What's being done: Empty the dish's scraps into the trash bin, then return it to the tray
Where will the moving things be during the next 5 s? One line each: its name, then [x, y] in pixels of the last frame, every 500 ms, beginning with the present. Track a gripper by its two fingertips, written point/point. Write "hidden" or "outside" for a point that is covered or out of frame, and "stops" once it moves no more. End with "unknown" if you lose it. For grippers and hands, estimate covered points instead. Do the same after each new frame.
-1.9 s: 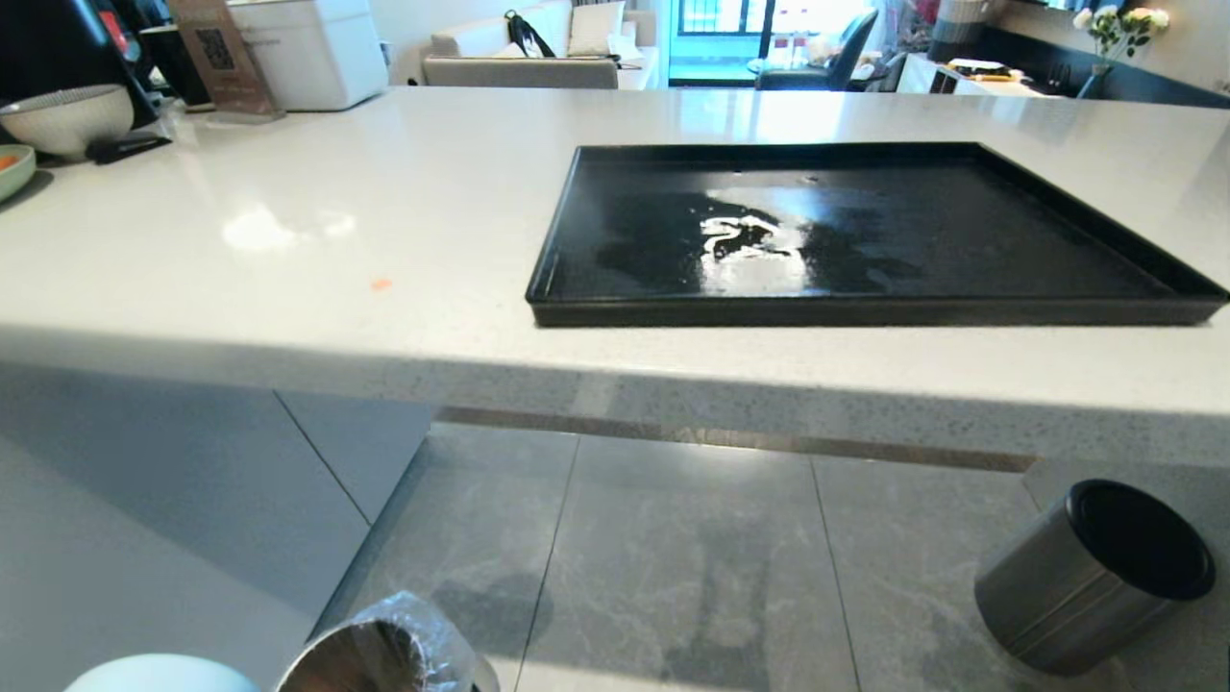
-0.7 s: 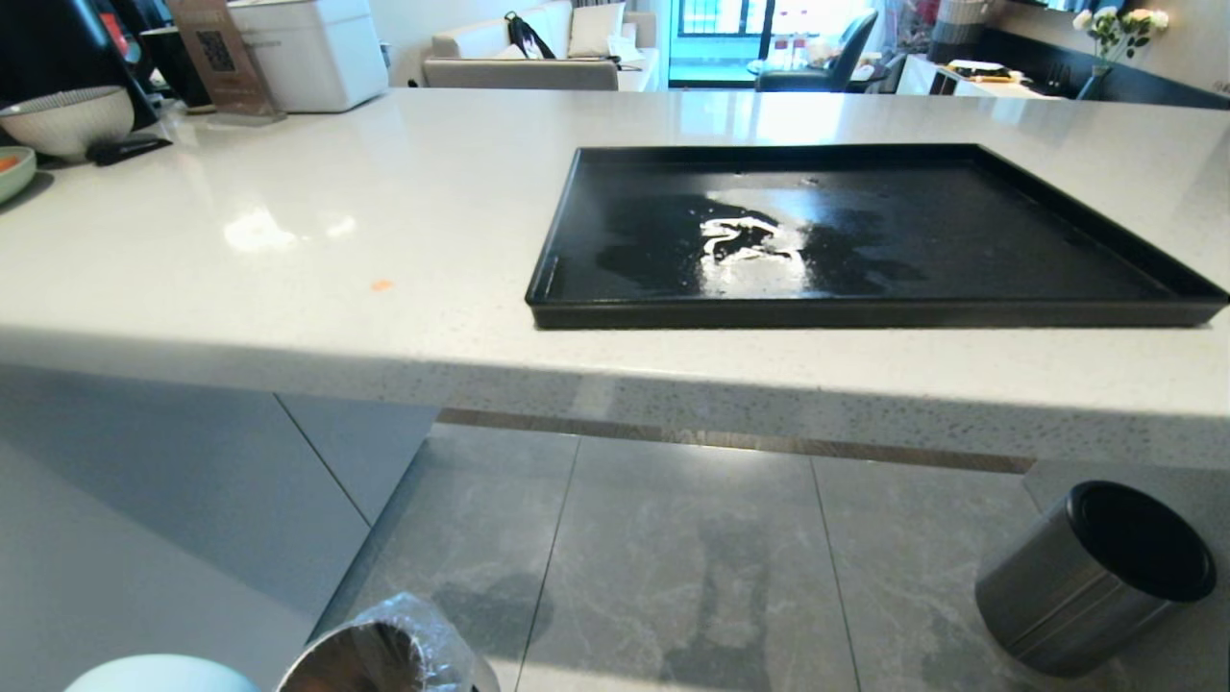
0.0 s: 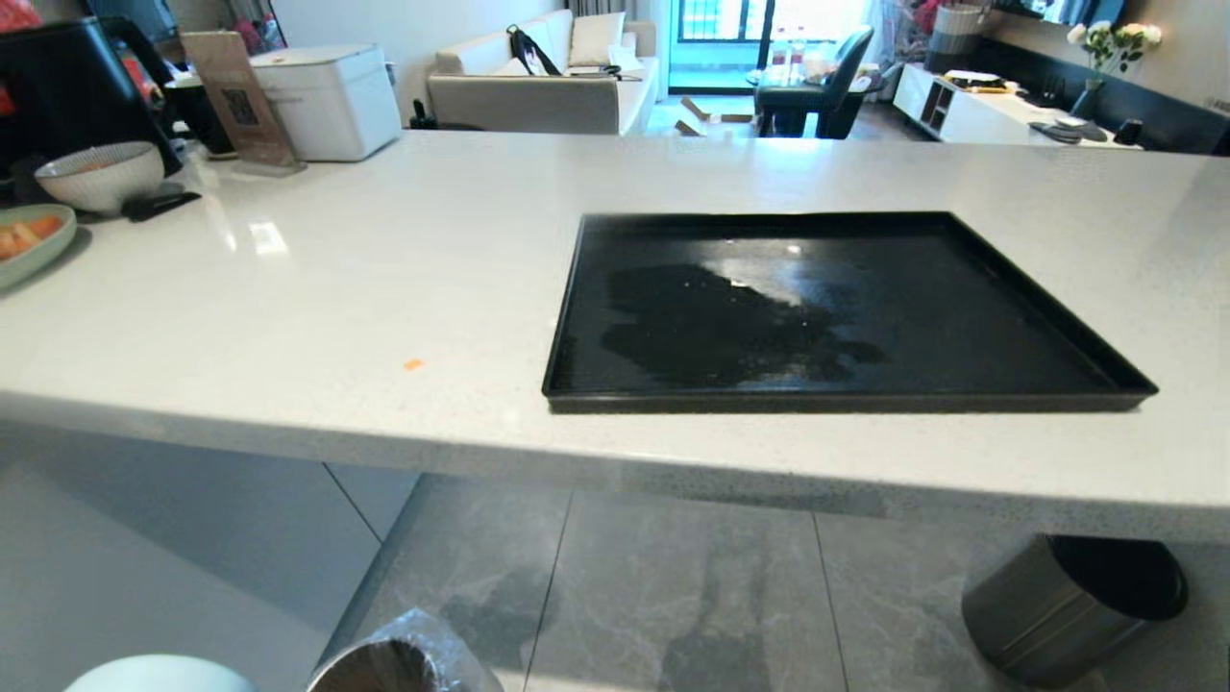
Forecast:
light blue bowl: [161, 682] [162, 682] [163, 682] [163, 682] [163, 682] [163, 682] [163, 682] [139, 675] [86, 658] [131, 600] [287, 493]
robot's left gripper: outside outside outside outside outside outside outside outside outside outside [212, 433]/[216, 435]

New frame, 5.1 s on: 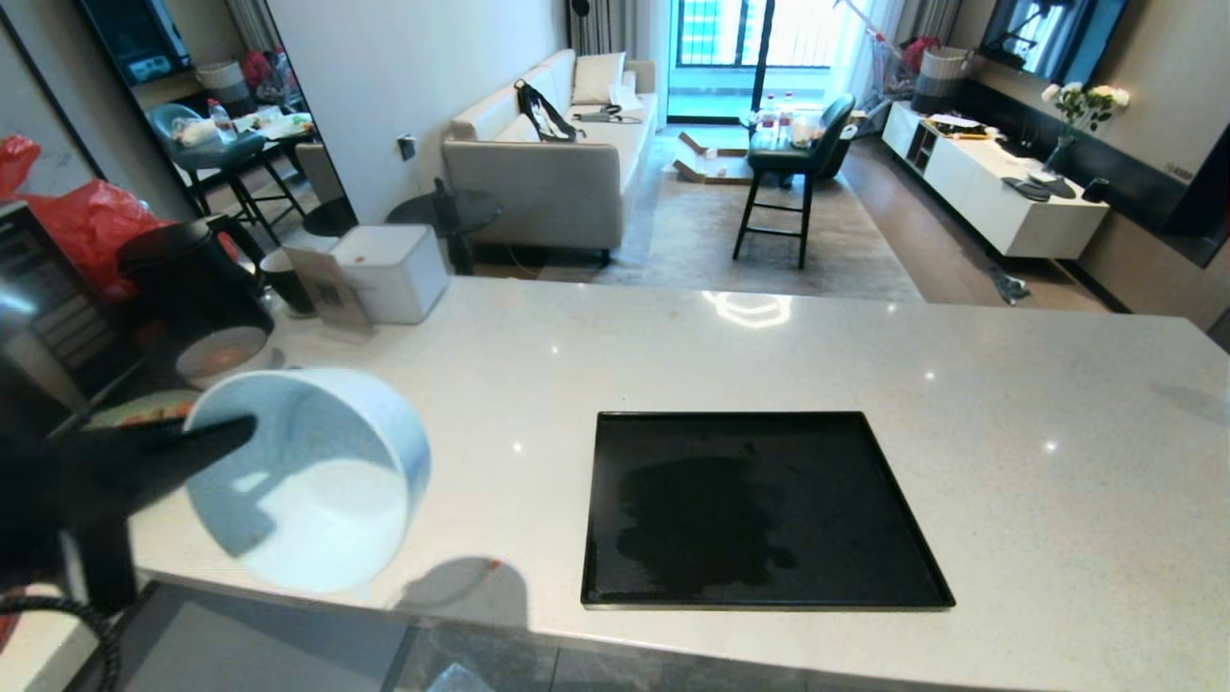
light blue bowl: [307, 479] [544, 449] [665, 463] [676, 475] [708, 455] [688, 451] [671, 459] [701, 477] [711, 499] [719, 509] [720, 514]
robot's left gripper: [255, 422]/[259, 424] [520, 388]/[523, 390] [644, 406]/[646, 409] [657, 425]/[658, 428] [695, 390]/[697, 392] [630, 427]/[632, 429] [610, 434]/[613, 435] [644, 473]/[647, 473] [655, 498]/[658, 498] [664, 502]/[666, 502] [665, 511]/[668, 511]

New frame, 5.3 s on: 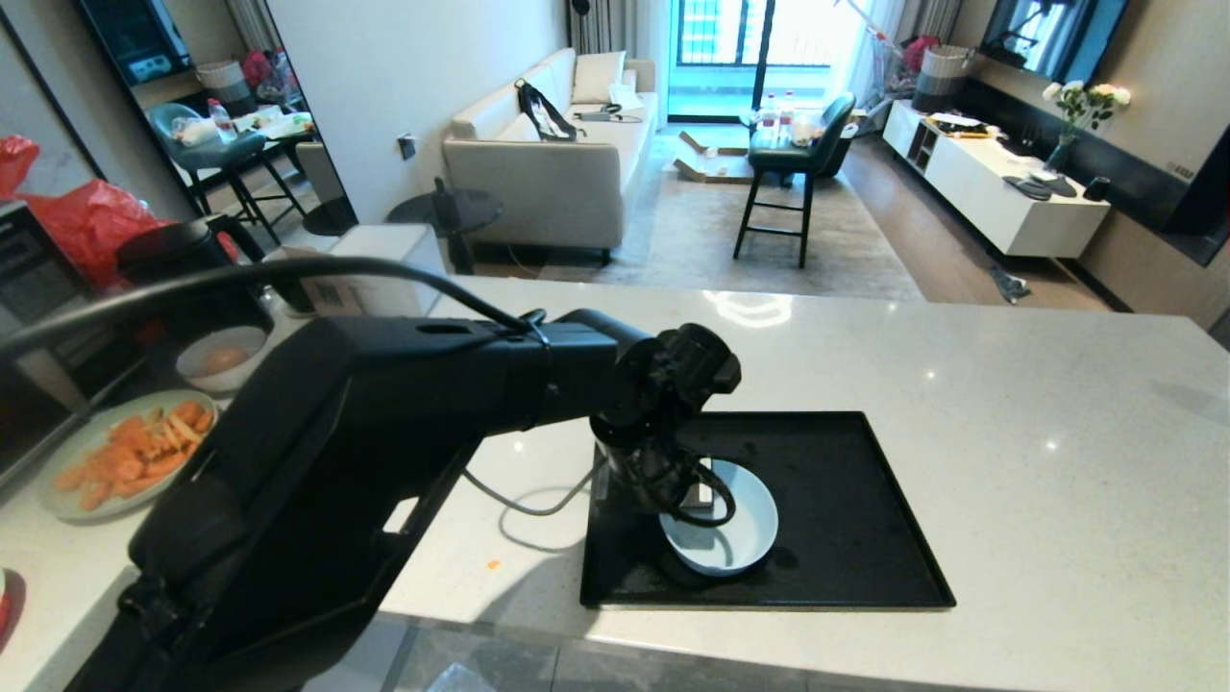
robot's left gripper: [659, 513]/[675, 513] [629, 513]/[694, 513] [624, 457]/[700, 450] [576, 427]/[579, 426] [364, 452]/[367, 452] [231, 577]/[234, 577] [96, 687]/[99, 687] outside outside stops

